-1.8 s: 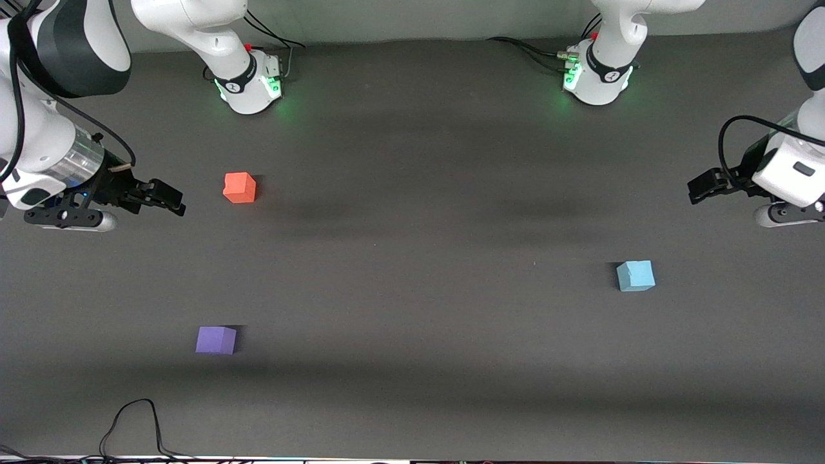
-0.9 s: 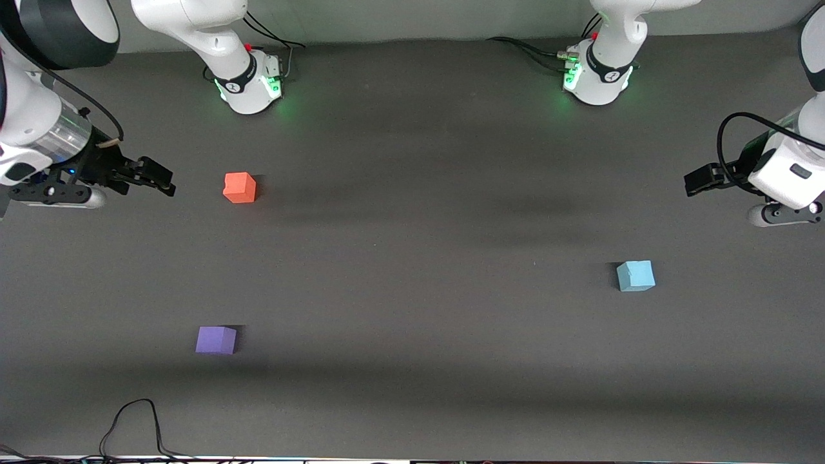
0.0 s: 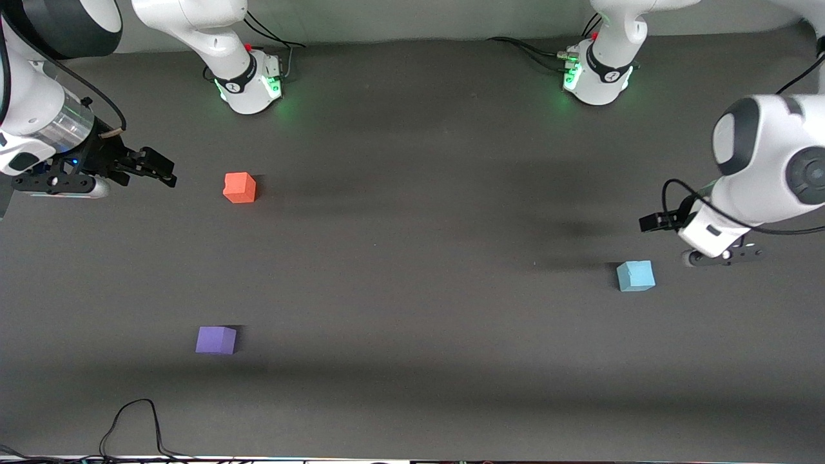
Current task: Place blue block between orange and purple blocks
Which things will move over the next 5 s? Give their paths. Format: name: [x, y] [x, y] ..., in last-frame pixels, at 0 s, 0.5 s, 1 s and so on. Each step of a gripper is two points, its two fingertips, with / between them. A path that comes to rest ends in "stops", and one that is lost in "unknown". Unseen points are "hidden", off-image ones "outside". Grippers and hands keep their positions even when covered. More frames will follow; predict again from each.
light blue block: [635, 276] [635, 276] [635, 276] [654, 252] [671, 197] [610, 173] hidden [412, 210] [415, 222] hidden [415, 222]
robot's left gripper: [646, 228]/[688, 223] [628, 264]/[664, 263] [613, 273]/[647, 273] [632, 265]/[654, 264] [685, 184]/[713, 182] [565, 174]/[592, 168] [419, 199]/[441, 191] [401, 216]/[420, 212] [400, 226]/[427, 220] [435, 215]/[474, 206] [573, 206]/[619, 200]
robot's right gripper: [130, 182]/[173, 183] [135, 184]/[177, 185] [135, 186]/[177, 187] [131, 186]/[173, 188] [130, 186]/[172, 188] [133, 186]/[174, 188] [134, 188]/[175, 189] [142, 192]/[182, 193] [147, 191]/[187, 192] [197, 193]/[240, 187] [339, 203]/[378, 188]

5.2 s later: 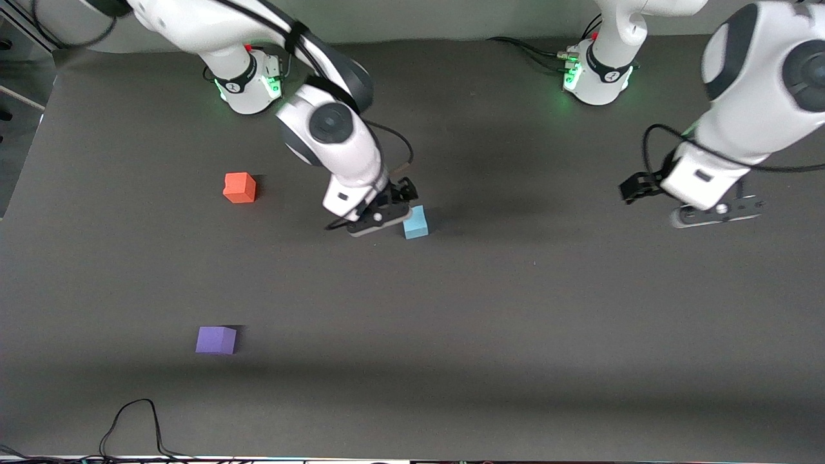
light blue block: [415, 222] [415, 222] [415, 222] [375, 236] [325, 254] [272, 260] [242, 259] [236, 257] stops
robot's left gripper: [627, 200]/[674, 193] [668, 195]/[719, 188] [686, 192]/[740, 185] [701, 193]/[755, 187] [700, 182]/[755, 176] [720, 176]/[775, 169] [715, 175]/[770, 168] [715, 175]/[771, 168] [717, 174]/[772, 167] [707, 169]/[763, 163] [709, 170]/[765, 165]
robot's right gripper: [369, 218]/[405, 206] [394, 228]/[426, 220] [399, 225]/[431, 218] [399, 230]/[418, 227] [339, 249]/[359, 247] [245, 269]/[264, 268] [238, 259]/[255, 257] [230, 259]/[247, 257] [224, 259]/[242, 258] [215, 258]/[245, 256] [170, 246]/[205, 243]

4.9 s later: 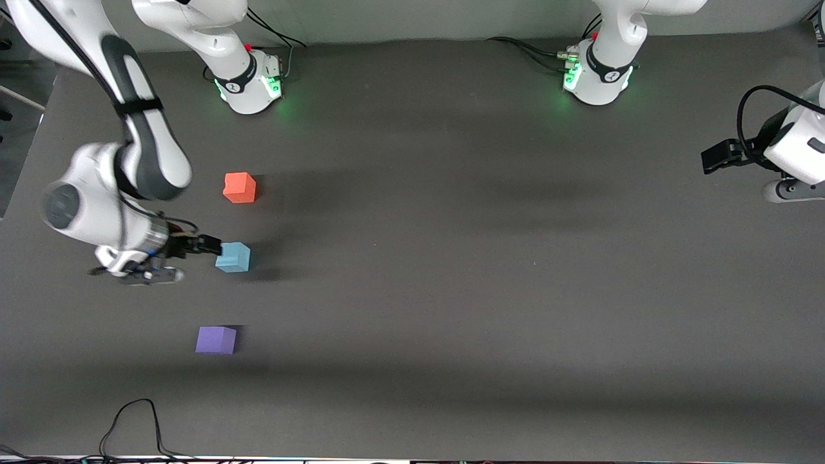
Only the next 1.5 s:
robot's right gripper: [186, 254]/[220, 251] [132, 205]/[172, 200] [97, 178]/[142, 171] [80, 170]/[128, 162]

